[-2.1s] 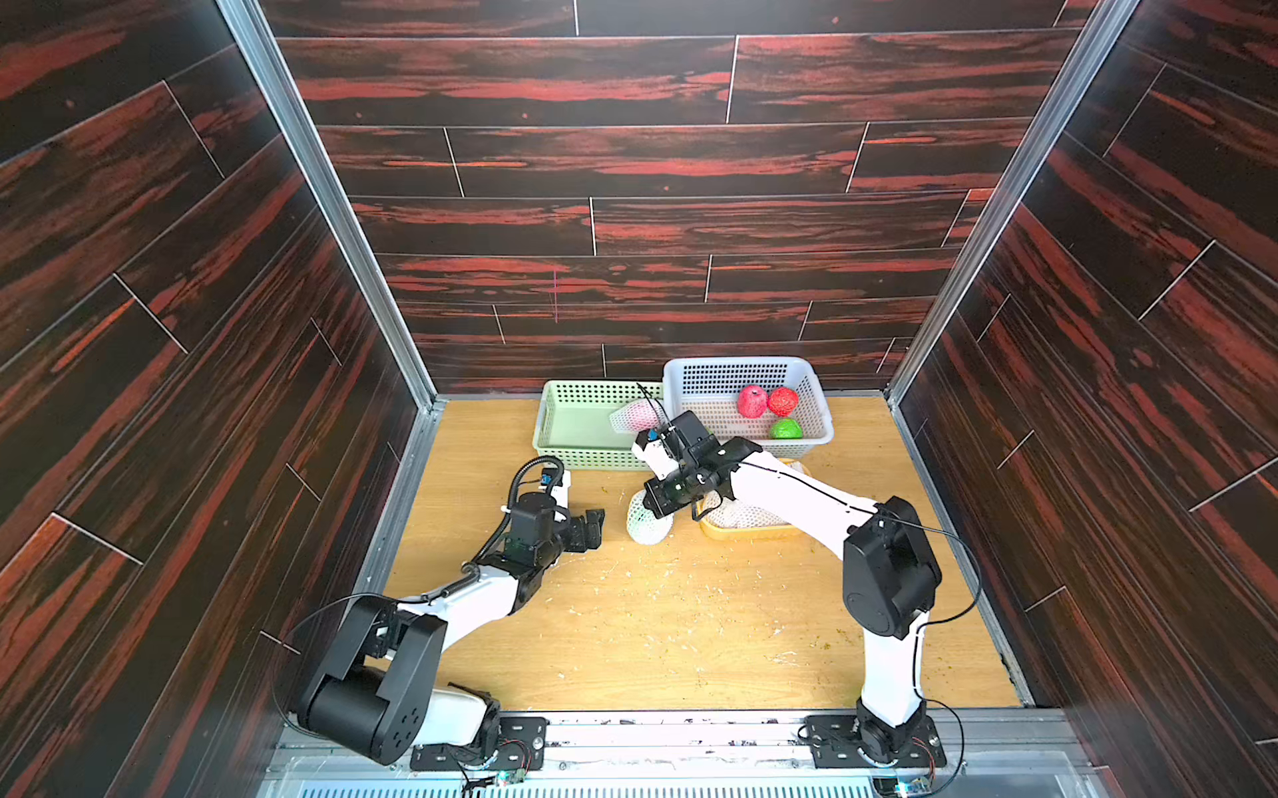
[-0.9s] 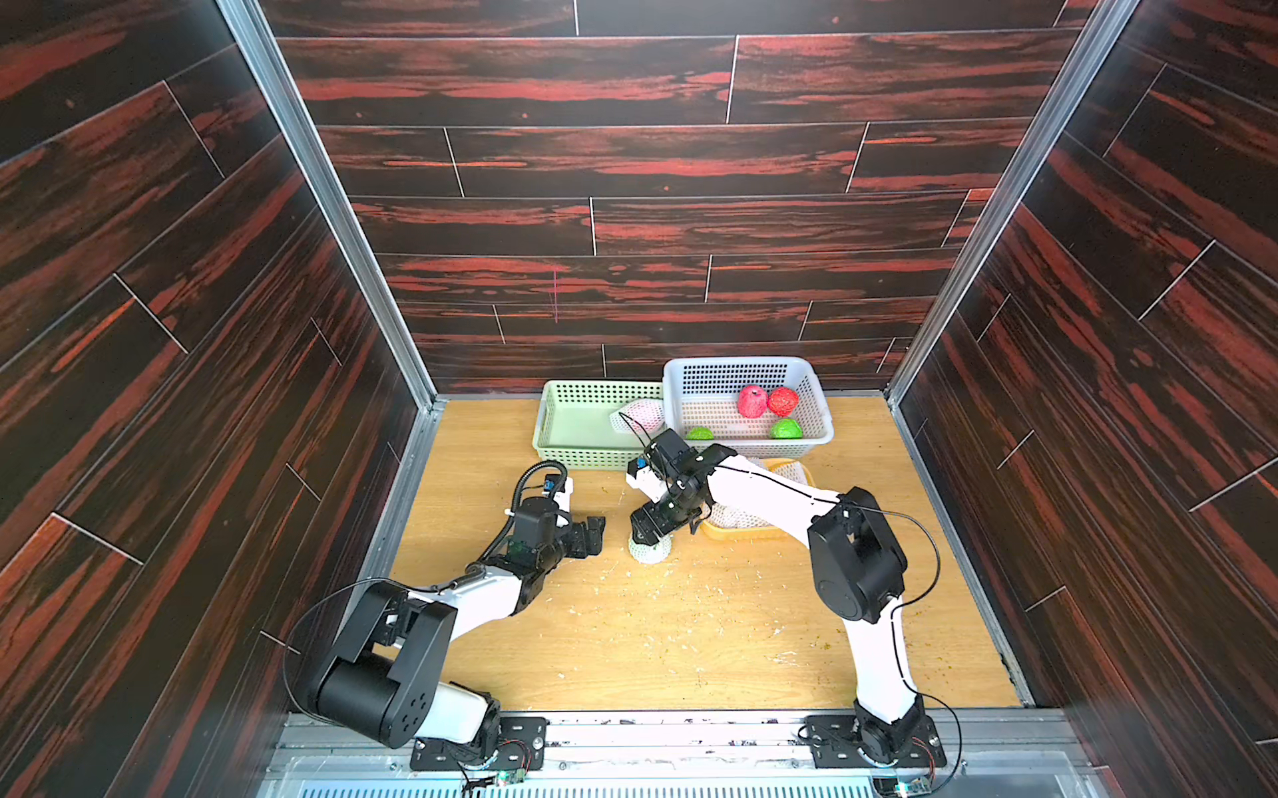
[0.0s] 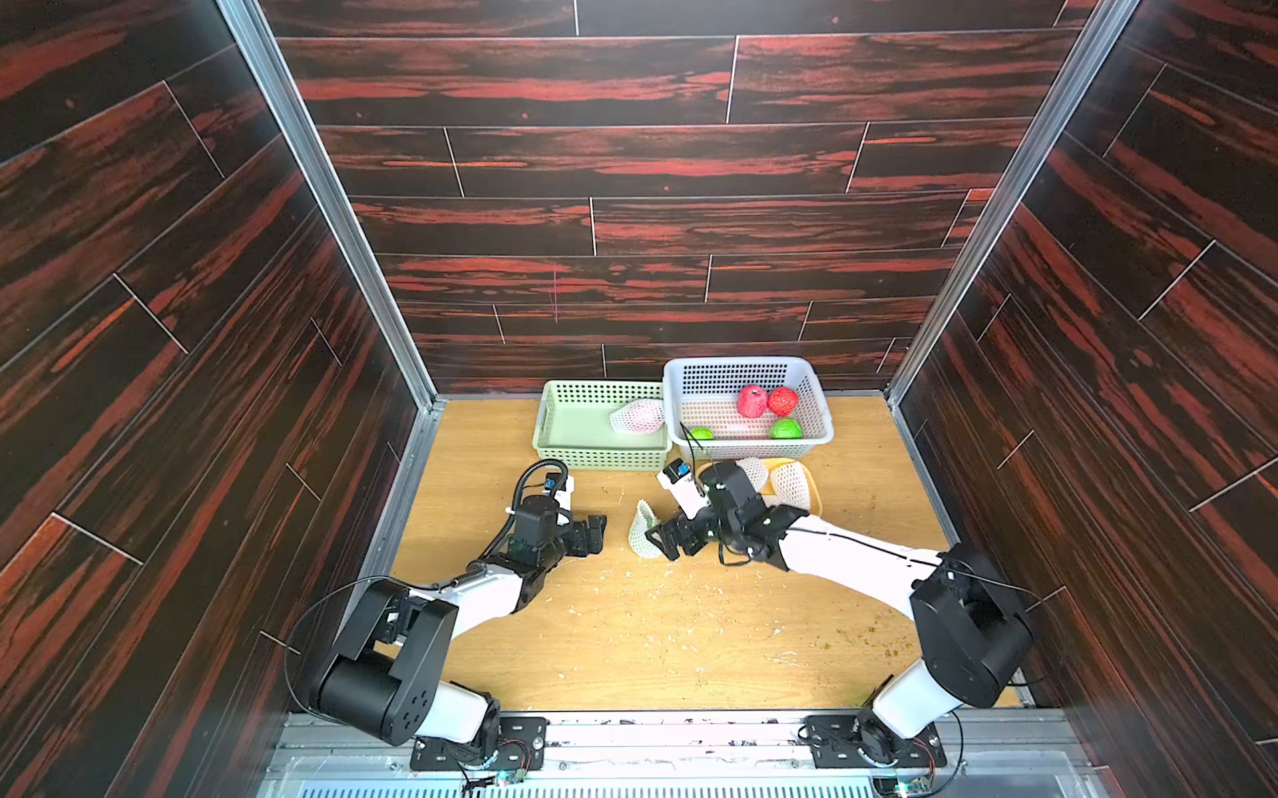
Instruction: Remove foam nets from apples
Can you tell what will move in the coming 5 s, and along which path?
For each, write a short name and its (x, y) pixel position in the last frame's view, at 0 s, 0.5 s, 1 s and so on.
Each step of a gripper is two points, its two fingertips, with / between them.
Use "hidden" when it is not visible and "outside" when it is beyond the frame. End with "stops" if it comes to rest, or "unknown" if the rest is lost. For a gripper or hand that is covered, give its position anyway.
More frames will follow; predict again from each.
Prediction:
white foam net: (649, 531) (649, 529) (649, 529) (649, 527) (646, 523) (644, 526) (643, 531) (644, 528) (645, 521) (646, 514) (669, 501)
robot's right gripper: (647, 535)/(680, 510) (629, 531)/(662, 506) (632, 529)/(652, 515) (633, 529)/(650, 517) (629, 523)/(648, 509) (625, 527)/(648, 509) (630, 526)/(645, 515) (637, 518)/(638, 517) (642, 502)/(643, 501) (636, 507)/(637, 506) (674, 461)/(675, 460)

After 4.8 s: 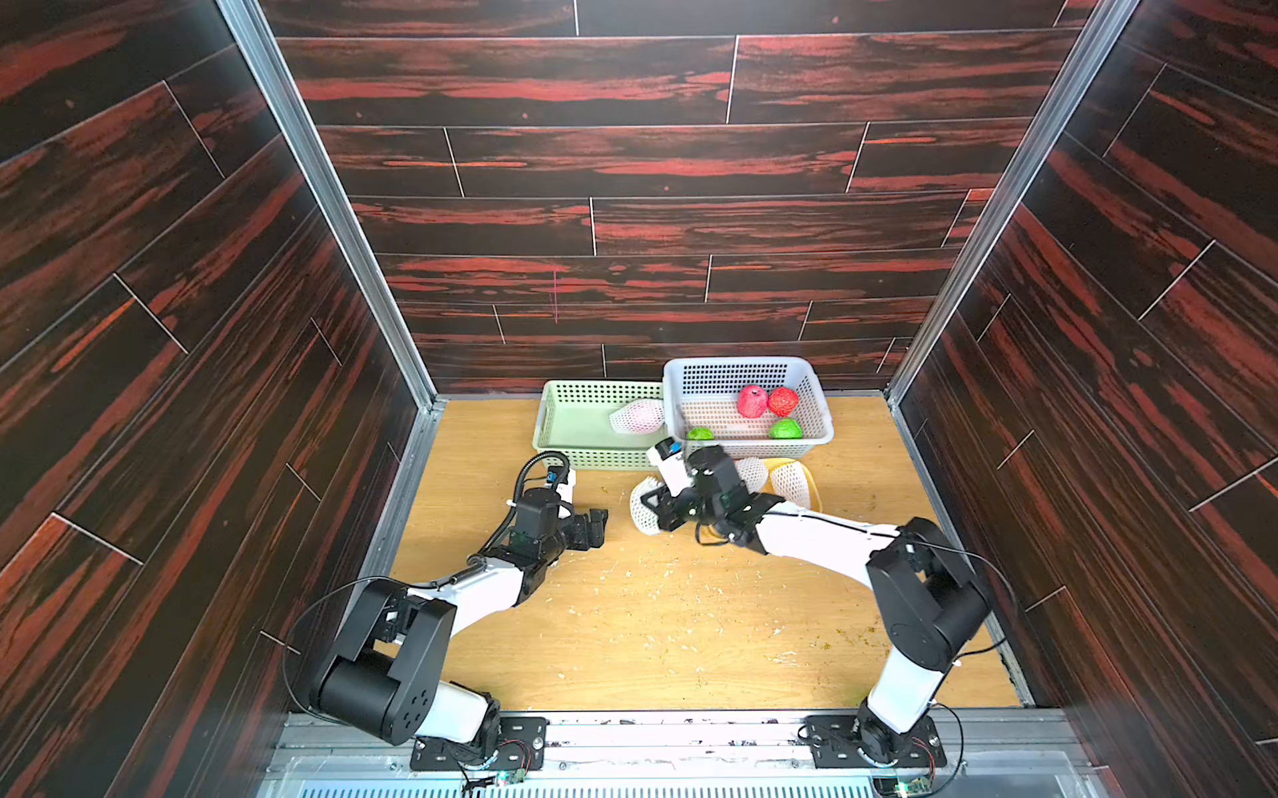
white foam net: (649, 505) (700, 496) (734, 498) (735, 501) (736, 503) (739, 504) (742, 504) (746, 499) (745, 488) (739, 476) (740, 470)
robot's left gripper: (568, 511)/(606, 514) (576, 486)/(615, 491) (582, 489)/(621, 495) (585, 490)/(623, 496) (586, 488)/(624, 495) (586, 487)/(625, 495) (588, 488)/(627, 496) (598, 475)/(635, 484) (678, 452)/(705, 476) (714, 466)/(722, 475) (718, 468)/(721, 470)
robot's right gripper: (644, 498)/(645, 497) (721, 442)/(722, 442) (735, 483)/(736, 484) (736, 490)/(746, 494) (735, 473)/(757, 480) (737, 476)/(776, 480) (736, 481)/(768, 475) (732, 452)/(766, 449) (709, 441)/(731, 441) (705, 447)/(723, 447) (712, 450)/(742, 448)

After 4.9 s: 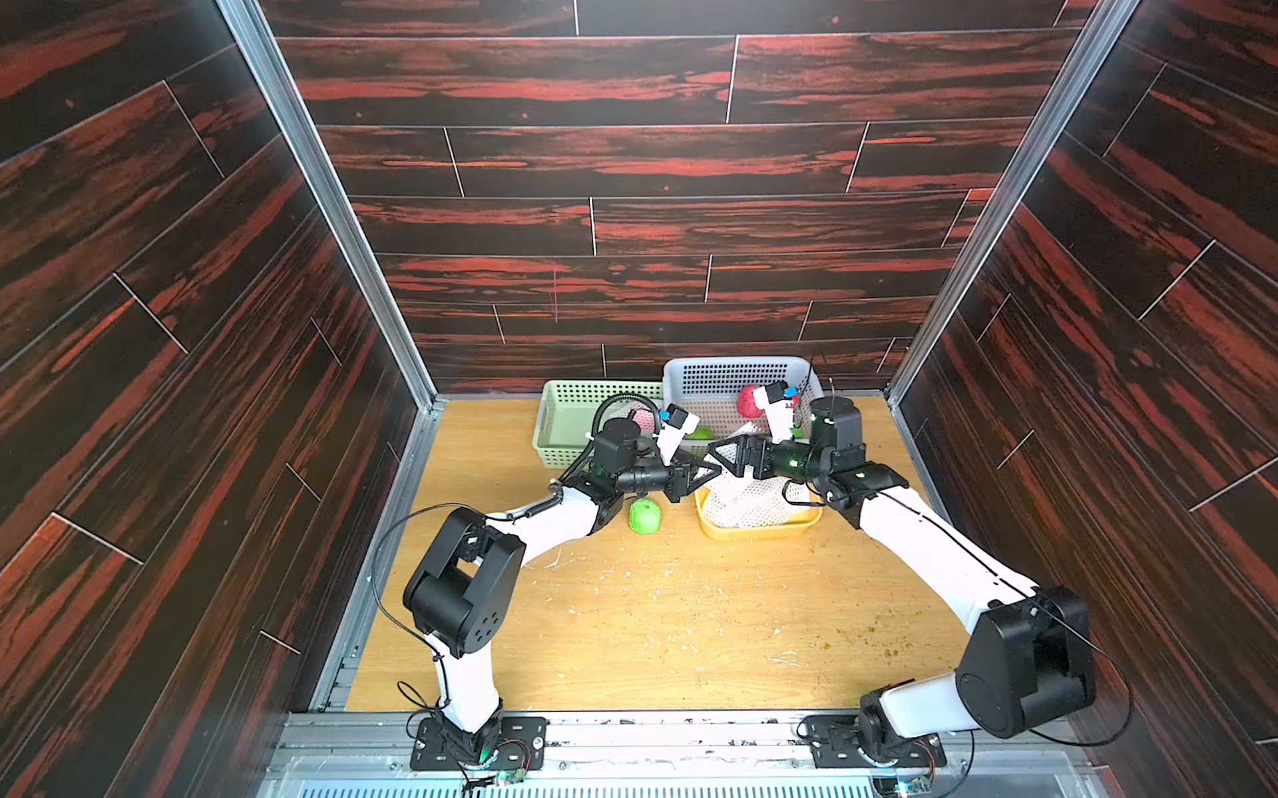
green apple: (645, 517) (645, 517) (645, 517) (645, 517) (645, 517) (645, 517) (645, 517) (650, 500) (661, 459) (673, 417) (731, 371)
robot's left gripper: (718, 467)/(721, 470) (719, 466)/(722, 468) (736, 469)/(740, 472) (720, 483)/(745, 499) (683, 445)/(719, 472) (575, 518)/(621, 539) (561, 533)/(608, 553) (566, 532)/(613, 553) (568, 529)/(614, 550) (569, 488)/(616, 506) (589, 475)/(632, 492)
robot's right gripper: (710, 447)/(737, 444) (736, 447)/(770, 449) (798, 446)/(833, 462) (793, 442)/(826, 457) (760, 440)/(795, 442) (659, 514)/(690, 493) (633, 518)/(672, 501) (628, 523)/(663, 510) (632, 520)/(650, 513) (666, 422)/(683, 418) (725, 373)/(742, 374)

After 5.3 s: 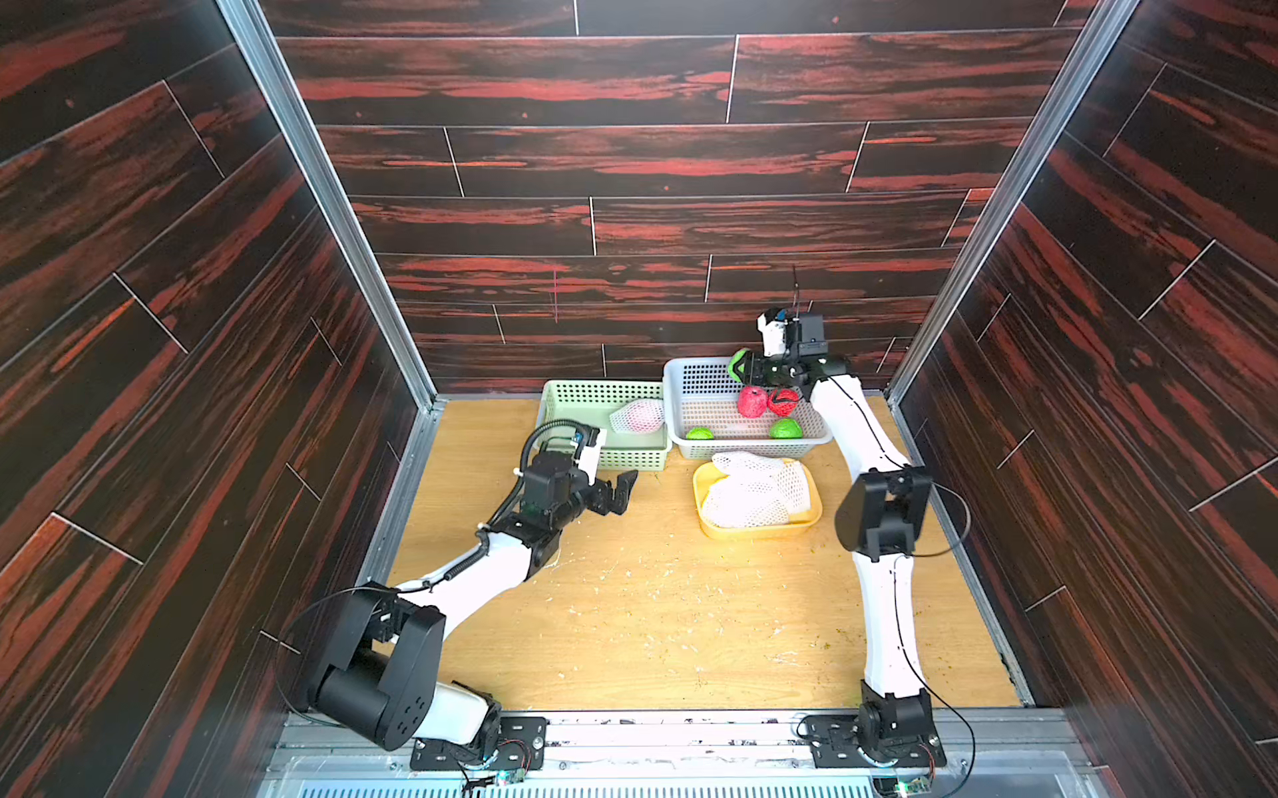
green apple: (743, 367) (733, 385) (725, 405) stops
red apple: (641, 417) (641, 417) (645, 417) (647, 415) (647, 412) (646, 411) (639, 406) (631, 423) (638, 501) (639, 555) (637, 586)
white foam net: (637, 417) (637, 417) (641, 417) (643, 417) (643, 414) (642, 413) (635, 408) (627, 425) (634, 502) (637, 557) (633, 586)
robot's left gripper: (592, 457)/(635, 473) (593, 408)/(636, 416) (613, 401)/(649, 415) (620, 393)/(646, 419) (630, 404)/(653, 429) (634, 407)/(651, 425) (626, 406)/(642, 424) (603, 391)/(623, 416) (618, 488)/(641, 512) (632, 534)/(655, 558) (639, 523)/(673, 552)
robot's right gripper: (737, 367)/(756, 368) (726, 386)/(748, 387) (718, 374)/(749, 374) (728, 339)/(761, 333) (722, 399)/(751, 391) (715, 411)/(744, 404) (717, 414)/(748, 407) (714, 419)/(743, 412) (723, 483)/(752, 474) (722, 497)/(751, 484) (727, 494)/(757, 480)

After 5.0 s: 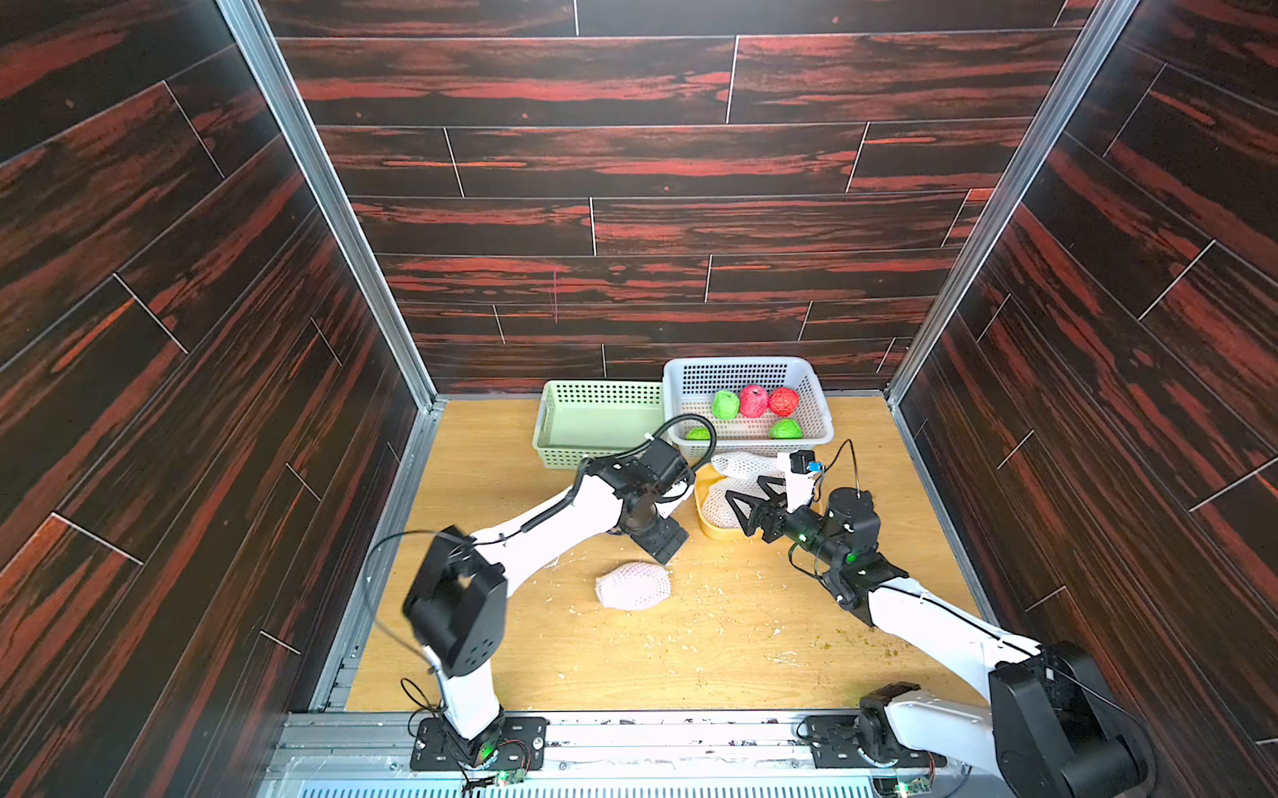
red apple: (637, 587) (641, 608) (638, 616) (643, 612) (641, 608) (641, 609) (644, 612) (649, 608) (649, 597) (653, 566) (643, 603)
white foam net: (633, 587) (637, 610) (636, 619) (641, 616) (639, 612) (639, 613) (642, 616) (645, 612) (645, 600) (651, 565) (643, 600)
robot's left gripper: (639, 523)/(673, 552) (607, 555)/(650, 570) (609, 598)/(651, 612) (614, 619)/(651, 633) (612, 623)/(651, 639) (603, 636)/(642, 649) (611, 638)/(642, 651) (615, 633)/(632, 641) (620, 610)/(625, 612) (646, 570)/(648, 571) (636, 594)/(638, 595)

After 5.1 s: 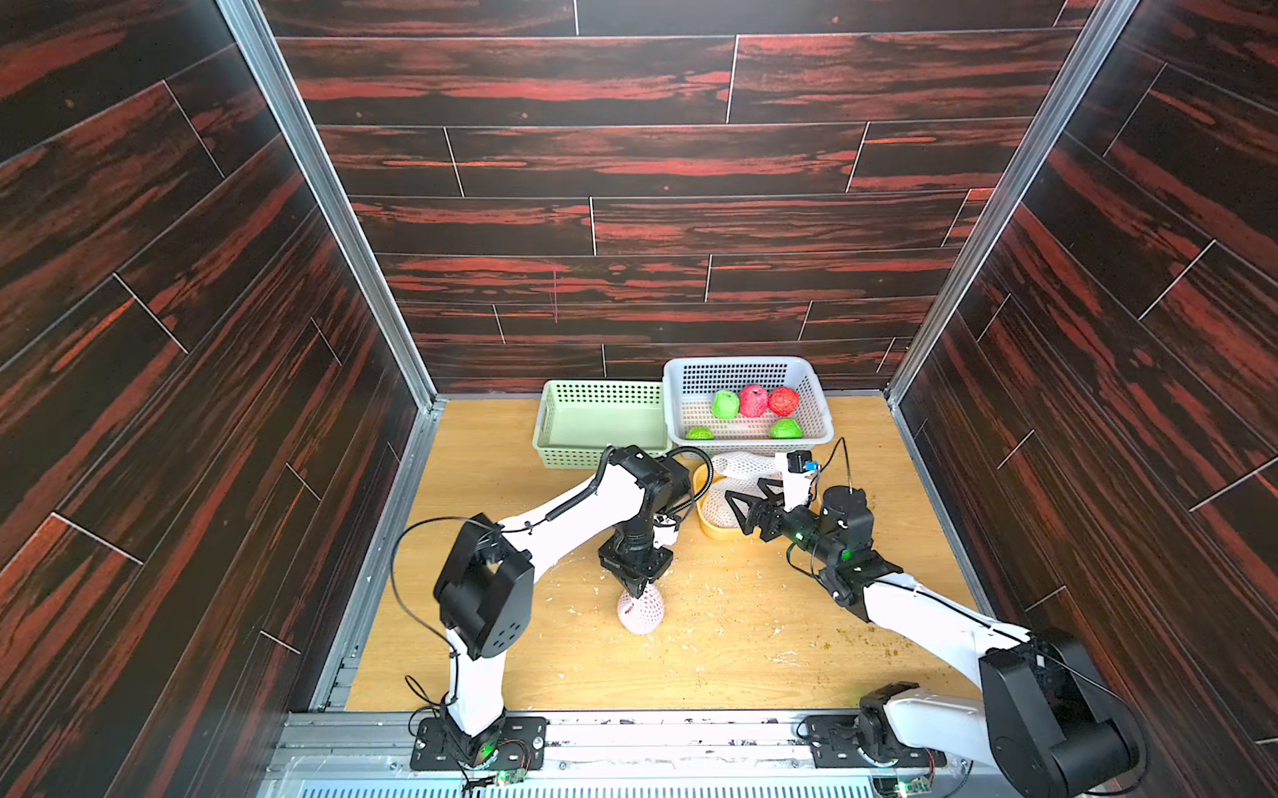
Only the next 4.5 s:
red apple: (641, 610) (644, 599) (645, 594) (647, 591) (648, 591) (650, 593) (651, 597) (652, 591) stops
white foam net: (641, 606) (644, 596) (645, 592) (647, 590) (648, 589) (649, 591) (650, 594) (651, 584) (654, 556) (706, 473)
robot's left gripper: (636, 596)/(638, 597) (629, 580)/(648, 591) (629, 533)/(654, 548) (610, 566)/(652, 594) (630, 555)/(670, 582) (638, 560)/(671, 581) (649, 568)/(661, 576) (655, 552)/(657, 553) (658, 539)/(661, 540) (698, 418)/(701, 419)
robot's right gripper: (726, 494)/(758, 482) (726, 494)/(758, 482) (726, 494)/(758, 482) (721, 507)/(750, 489) (715, 519)/(738, 493) (714, 519)/(738, 493) (714, 516)/(739, 491) (715, 515)/(740, 491) (715, 515)/(741, 492) (771, 474)/(815, 469)

